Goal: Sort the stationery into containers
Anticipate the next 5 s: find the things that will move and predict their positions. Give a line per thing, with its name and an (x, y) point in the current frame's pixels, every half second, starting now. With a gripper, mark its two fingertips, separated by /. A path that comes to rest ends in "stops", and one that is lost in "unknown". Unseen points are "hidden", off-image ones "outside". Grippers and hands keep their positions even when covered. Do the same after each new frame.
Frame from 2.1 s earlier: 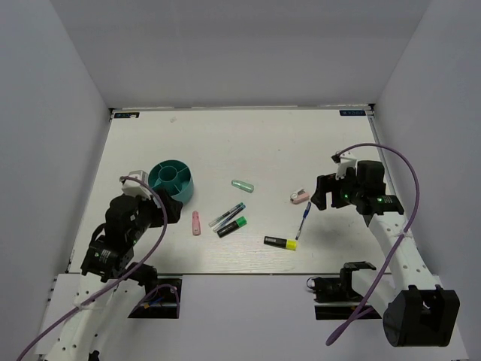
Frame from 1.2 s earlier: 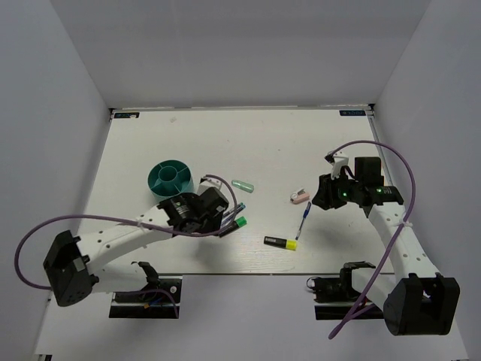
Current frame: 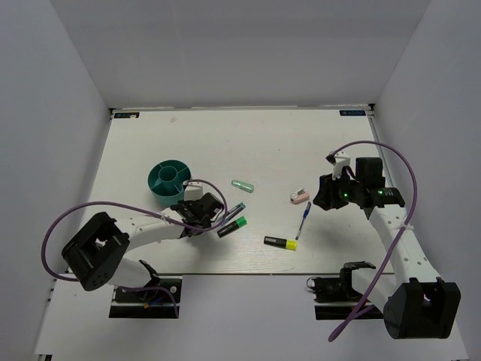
pink translucent eraser stick: hidden hidden hidden (159, 200) (165, 194) (164, 192) (163, 189) (162, 188) hidden hidden hidden
robot's left gripper: (190, 221)/(201, 219) (200, 219)/(205, 219) (165, 186)/(170, 183) (153, 198)/(156, 194) (158, 193)/(161, 189) (157, 189)/(159, 184) (154, 189)/(157, 182) (155, 178)/(157, 175) (204, 189)/(214, 189) (226, 186)/(241, 185) (237, 185)/(249, 176)
robot's right gripper: (314, 201)/(323, 197) (315, 201)/(324, 197) (314, 201)/(324, 197) (314, 201)/(324, 197) (314, 201)/(324, 197) (313, 203)/(323, 199) (313, 203)/(323, 199) (316, 203)/(319, 202) (310, 205)/(321, 196) (309, 196)/(310, 195) (309, 202)/(310, 201)

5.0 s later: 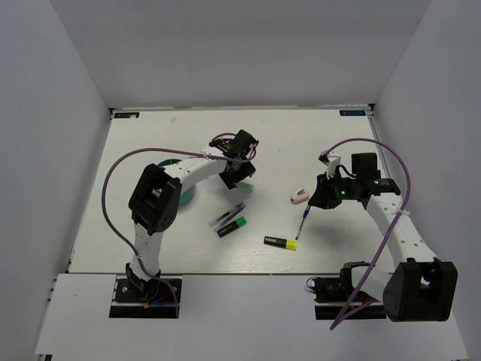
pale green translucent eraser stick: (242, 186) (242, 186) (242, 186) (238, 186) (209, 184) (164, 189) (159, 190) (158, 186) (158, 183) (159, 187) hidden
robot's left gripper: (236, 186)/(249, 177) (238, 186)/(249, 176) (238, 190)/(244, 183) (237, 190)/(242, 187) (193, 179)/(198, 175) (151, 193)/(155, 188) (154, 190)/(157, 185) (154, 186)/(157, 181) (154, 182)/(157, 176) (154, 180)/(156, 178) (202, 187)/(216, 186)

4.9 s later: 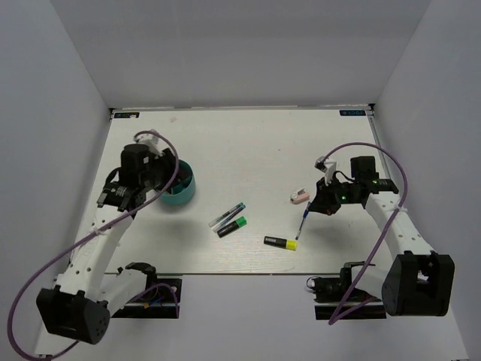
pink mini stapler: (300, 196) (300, 196) (300, 196) (300, 196) (297, 193) (297, 194) (285, 167) (278, 166) stops
robot's left gripper: (182, 177)/(191, 174) (210, 217)/(215, 219) (193, 224)/(201, 229) (191, 225)/(200, 229) (190, 224)/(199, 229) (189, 222)/(198, 227) (142, 209)/(154, 208) stops
robot's right gripper: (308, 208)/(308, 208) (307, 201)/(314, 192) (307, 198)/(305, 186) (306, 201)/(304, 192) (302, 195)/(302, 194) (303, 195)/(303, 193) (267, 144)/(267, 144) (277, 157)/(274, 140) (288, 154)/(295, 146) (284, 160)/(290, 159) (283, 160)/(291, 163)

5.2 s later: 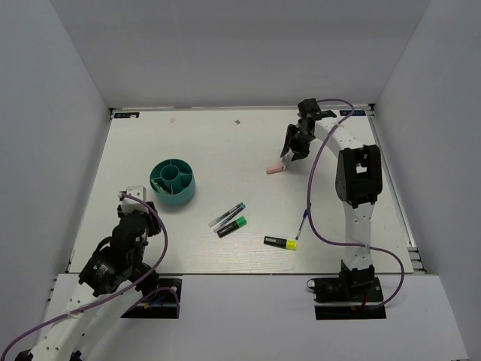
pink mini stapler: (279, 167) (279, 167) (279, 167) (278, 166) (264, 159) (214, 158) (174, 174) (169, 172) hidden hidden hidden
robot's left gripper: (142, 211)/(155, 210) (142, 211)/(155, 210) (142, 211)/(155, 210) (142, 211)/(155, 210) (139, 211)/(152, 209) (128, 211)/(141, 208) stops
robot's right gripper: (282, 156)/(291, 160) (282, 155)/(290, 158) (284, 158)/(291, 161) (284, 160)/(288, 161) (268, 142)/(271, 141) (201, 142)/(203, 138) (159, 159)/(161, 154) (159, 149)/(160, 144) (165, 157)/(166, 153) (163, 164)/(165, 159) (163, 167)/(167, 157)

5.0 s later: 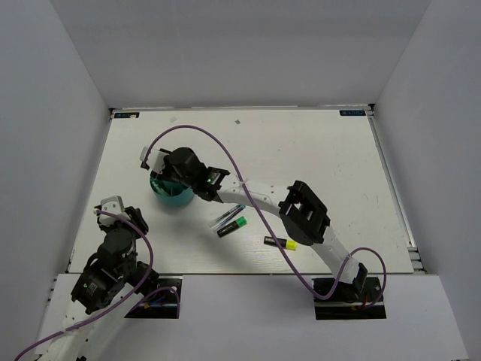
clear pen with green cap: (226, 214) (226, 214) (226, 214) (226, 214) (226, 214) (226, 214) (226, 214) (225, 214) (216, 211) (195, 192) hidden
robot's left gripper: (124, 212)/(137, 208) (124, 212)/(137, 208) (131, 211)/(141, 209) (185, 213)/(196, 217) (227, 207)/(232, 210) (233, 205)/(237, 208) (231, 206)/(235, 209) (231, 205)/(232, 206) (223, 201)/(223, 201) (192, 157)/(192, 157) (183, 158)/(183, 158)
robot's right gripper: (163, 167)/(167, 157) (177, 128)/(178, 126) (259, 113)/(259, 113) (267, 160)/(267, 160) (286, 191)/(286, 191) (291, 190)/(291, 190) (295, 186)/(295, 186) stops

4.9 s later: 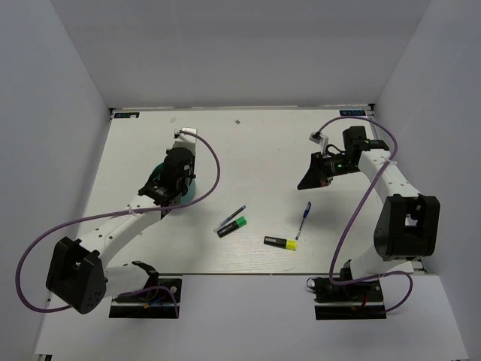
clear pen with blue cap: (229, 218) (229, 218) (229, 218) (229, 218) (229, 218) (229, 218) (229, 218) (230, 218) (215, 206) (195, 190) (180, 178)
robot's left gripper: (184, 159)/(184, 159) (185, 157)/(185, 157) (181, 163)/(187, 164) (197, 159)/(197, 159) (237, 203)/(244, 208) (241, 210)/(248, 216) (237, 208)/(243, 213) (238, 208)/(238, 209) (221, 178)/(222, 178) (186, 154)/(186, 154) (180, 154)/(181, 154)
robot's right gripper: (298, 187)/(298, 187) (297, 188)/(297, 188) (296, 191)/(296, 191) (299, 194)/(310, 187) (311, 185)/(312, 185) (310, 186)/(311, 186) stops

